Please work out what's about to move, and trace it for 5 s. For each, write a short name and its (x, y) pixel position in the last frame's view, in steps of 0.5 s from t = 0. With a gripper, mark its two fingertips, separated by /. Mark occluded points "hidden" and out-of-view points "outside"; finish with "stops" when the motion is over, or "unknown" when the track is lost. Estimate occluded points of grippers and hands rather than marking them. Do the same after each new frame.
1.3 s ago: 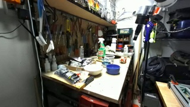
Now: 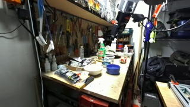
thin grey pen-like tool: (106, 59) (106, 59) (106, 59) (106, 59) (106, 59) (106, 59) (106, 59) (106, 59) (106, 58) (108, 56) (113, 53)
gripper: (118, 38)/(112, 41) (117, 40)/(111, 43) (120, 49)/(112, 53) (119, 51)/(111, 55) (115, 54)/(106, 56) (109, 57)/(100, 58) (108, 56)/(99, 57) (107, 59)/(102, 59) (105, 59)/(104, 59) (105, 53)/(104, 53) (118, 50)/(117, 49)

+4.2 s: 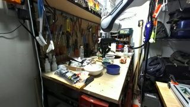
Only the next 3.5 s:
thin grey pen-like tool: (106, 58) (110, 55) (115, 52) (119, 50) (119, 57) (120, 63) (120, 68) (120, 68)
gripper: (104, 58)/(103, 58) (110, 51)/(109, 50) (119, 50)/(118, 50) (119, 53)/(118, 53) (124, 59)/(123, 60) (122, 68)/(121, 68) (118, 69)/(117, 69) (118, 67)/(114, 68)

